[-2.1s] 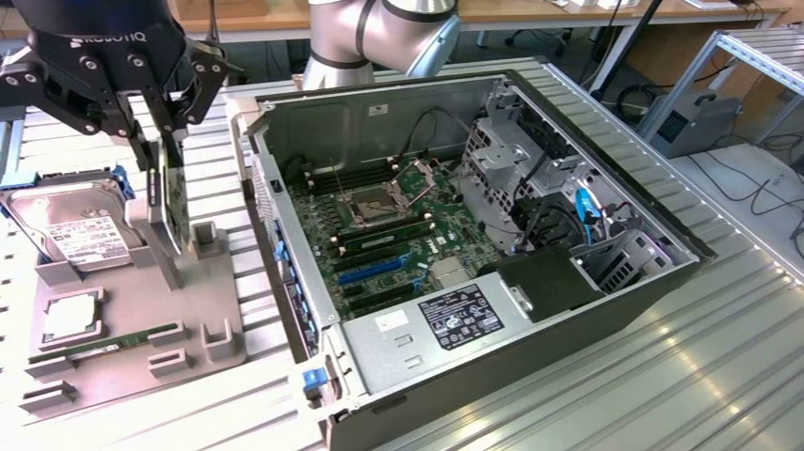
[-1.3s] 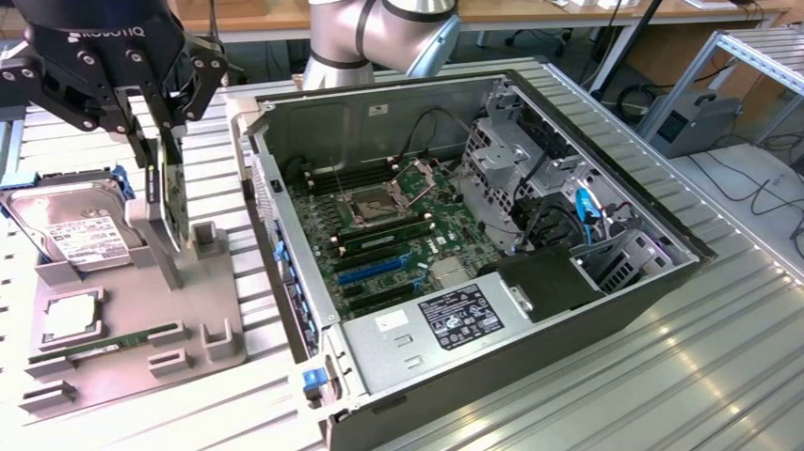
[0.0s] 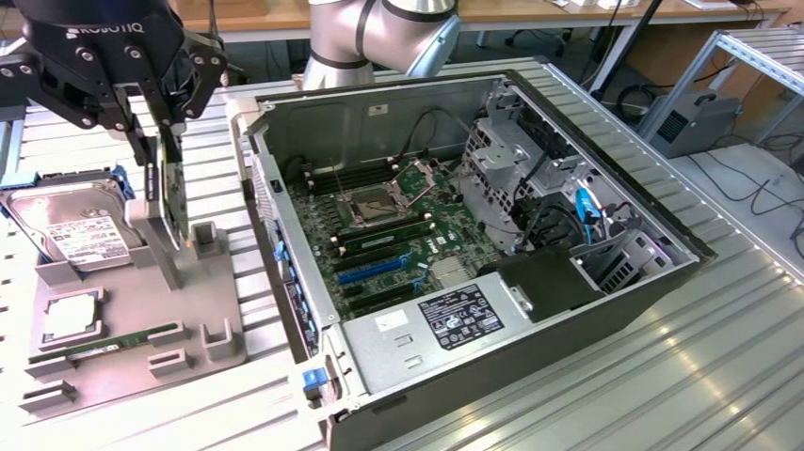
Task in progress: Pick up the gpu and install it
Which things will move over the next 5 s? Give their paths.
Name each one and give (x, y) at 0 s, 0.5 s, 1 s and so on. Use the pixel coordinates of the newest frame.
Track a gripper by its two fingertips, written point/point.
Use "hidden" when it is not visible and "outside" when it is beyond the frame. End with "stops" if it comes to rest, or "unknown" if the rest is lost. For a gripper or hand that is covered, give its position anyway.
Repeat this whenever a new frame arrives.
graphics card: (161, 178) (165, 178) (169, 178) (175, 177) (180, 176) (186, 176) (190, 175) (194, 174) (198, 173) (202, 172) (207, 171)
gripper: (174, 155)/(152, 158) (177, 155)/(155, 158) (181, 154)/(159, 157) (186, 154)/(164, 157) (191, 153)/(169, 156) (198, 152)/(176, 154) (202, 151)/(180, 154) (206, 150)/(185, 153) (209, 150)/(188, 153) (213, 149)/(192, 152) (218, 148)/(197, 151)

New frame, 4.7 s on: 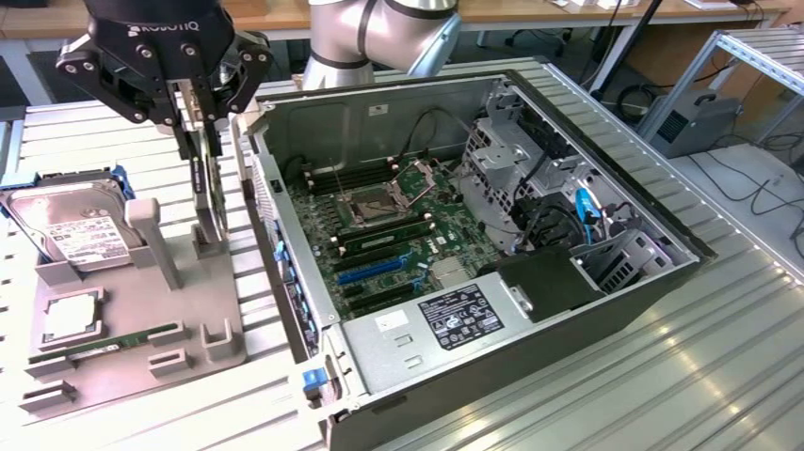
graphics card: (203, 172) (210, 171) (216, 169) (222, 168) (229, 167) (235, 165) (242, 165) (248, 163) (253, 162) (257, 161) (262, 161)
gripper: (215, 149)/(194, 152) (220, 148)/(199, 151) (225, 147)/(204, 150) (232, 146)/(211, 149) (238, 145)/(218, 148) (245, 144)/(225, 147) (251, 143)/(231, 146) (257, 142)/(237, 145) (262, 141)/(242, 144) (266, 141)/(246, 143) (270, 140)/(251, 143)

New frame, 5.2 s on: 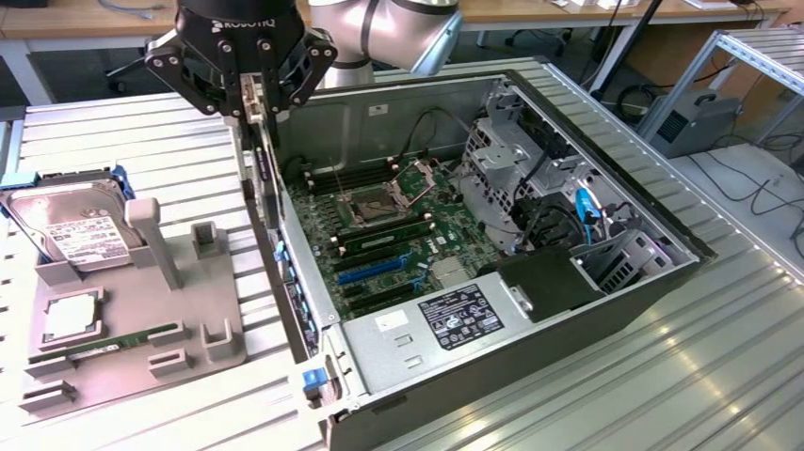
graphics card: (264, 160) (268, 160) (273, 159) (276, 158) (280, 158) (285, 157) (290, 157) (295, 157) (301, 157) (307, 158) (311, 158)
gripper: (272, 140)/(252, 142) (275, 139)/(256, 142) (279, 139)/(260, 141) (282, 138)/(263, 141) (286, 138)/(267, 140) (290, 137)/(271, 139) (295, 136)/(276, 139) (300, 136)/(281, 139) (305, 137)/(287, 139) (310, 138)/(292, 140) (314, 138)/(296, 141)

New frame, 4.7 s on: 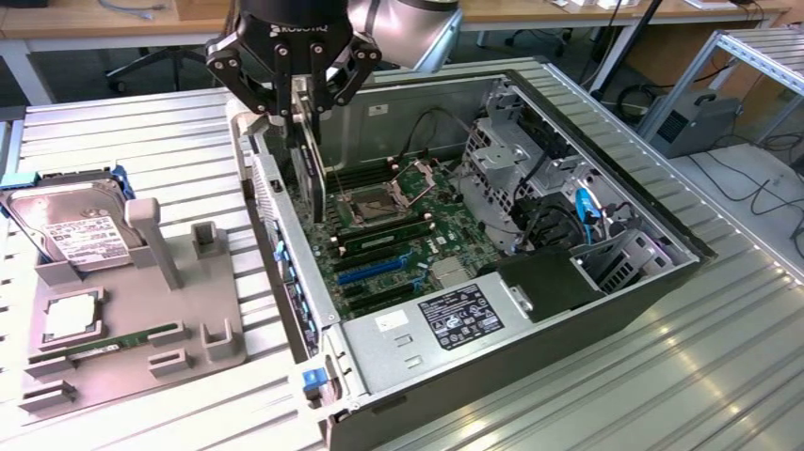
graphics card: (309, 158) (312, 158) (315, 159) (318, 159) (321, 160) (322, 161) (323, 162) (324, 163) (325, 163) (327, 163) (332, 163)
gripper: (311, 138)/(293, 141) (315, 139)/(297, 141) (317, 139)/(300, 141) (321, 139)/(303, 142) (322, 140)/(305, 142) (323, 140)/(306, 143) (325, 141)/(307, 143) (325, 141)/(308, 143) (327, 141)/(309, 144) (329, 142)/(311, 144) (333, 142)/(315, 144)

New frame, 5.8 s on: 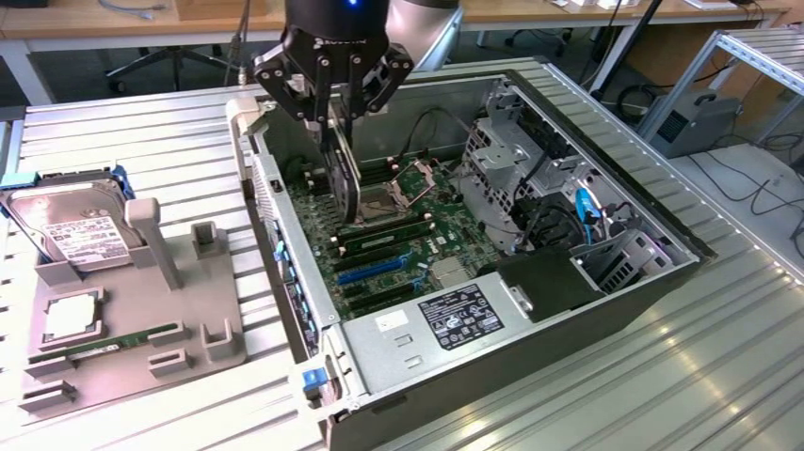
graphics card: (342, 164) (346, 164) (350, 164) (355, 164) (360, 164) (365, 164) (369, 164) (372, 164) (375, 164) (378, 164) (383, 164)
gripper: (343, 142)/(326, 145) (348, 142)/(332, 145) (353, 142)/(336, 145) (358, 142)/(342, 145) (362, 142)/(346, 144) (367, 142)/(351, 144) (370, 142)/(354, 144) (372, 142)/(356, 144) (375, 142)/(359, 144) (378, 142)/(362, 144) (384, 143)/(368, 145)

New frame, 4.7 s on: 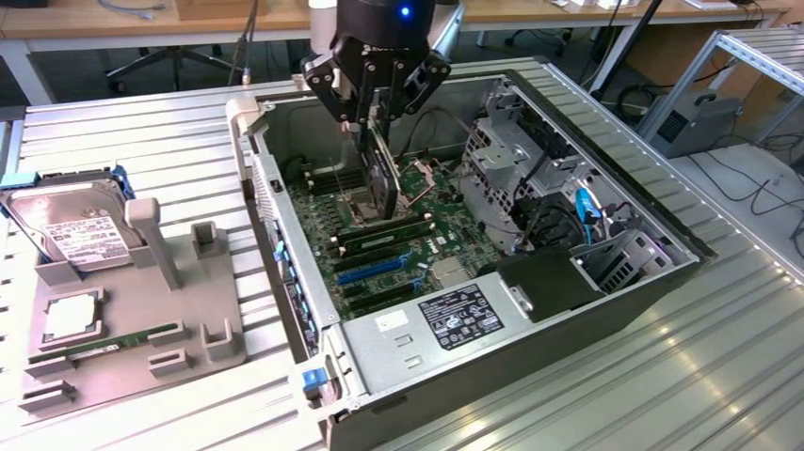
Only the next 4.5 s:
graphics card: (379, 164) (386, 164) (393, 163) (400, 163) (407, 162) (413, 162) (419, 161) (426, 160) (431, 160) (435, 160)
gripper: (380, 142)/(365, 145) (388, 142)/(373, 145) (394, 142)/(379, 144) (397, 142)/(382, 144) (404, 142)/(390, 144) (410, 142)/(396, 144) (418, 142)/(404, 144) (426, 141)/(412, 143) (432, 141)/(418, 143) (438, 141)/(424, 143)

